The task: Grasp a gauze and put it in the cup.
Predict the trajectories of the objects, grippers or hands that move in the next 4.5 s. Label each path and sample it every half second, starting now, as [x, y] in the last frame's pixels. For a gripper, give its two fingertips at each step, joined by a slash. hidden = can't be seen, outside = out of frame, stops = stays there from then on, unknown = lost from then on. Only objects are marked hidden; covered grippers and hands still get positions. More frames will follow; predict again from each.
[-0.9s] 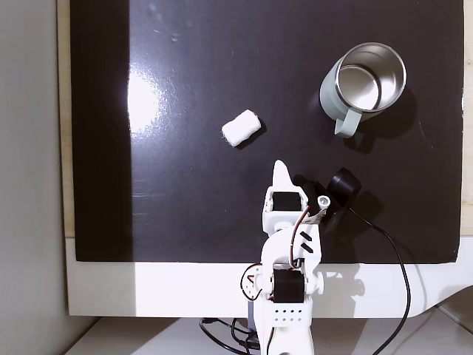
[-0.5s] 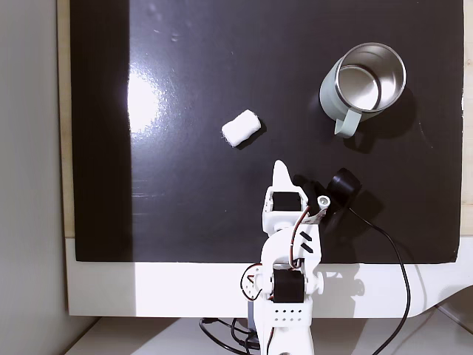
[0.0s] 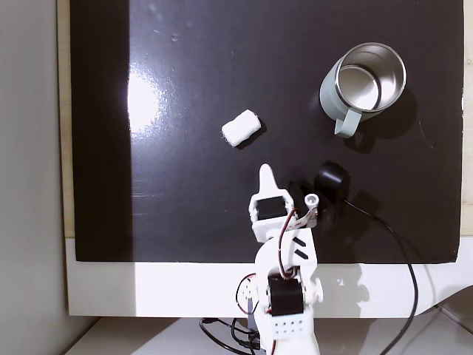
white gauze roll: [242, 128] [242, 128] hidden hidden hidden hidden hidden hidden hidden [359, 84]
gripper: [270, 165]/[270, 165] [262, 154]/[256, 135] [258, 139]/[248, 109] [257, 138]/[247, 111] [250, 132]/[241, 110] [248, 131]/[245, 126] [244, 114]/[242, 108] [315, 108]/[315, 100] [375, 97]/[376, 89] [378, 91]/[379, 83]

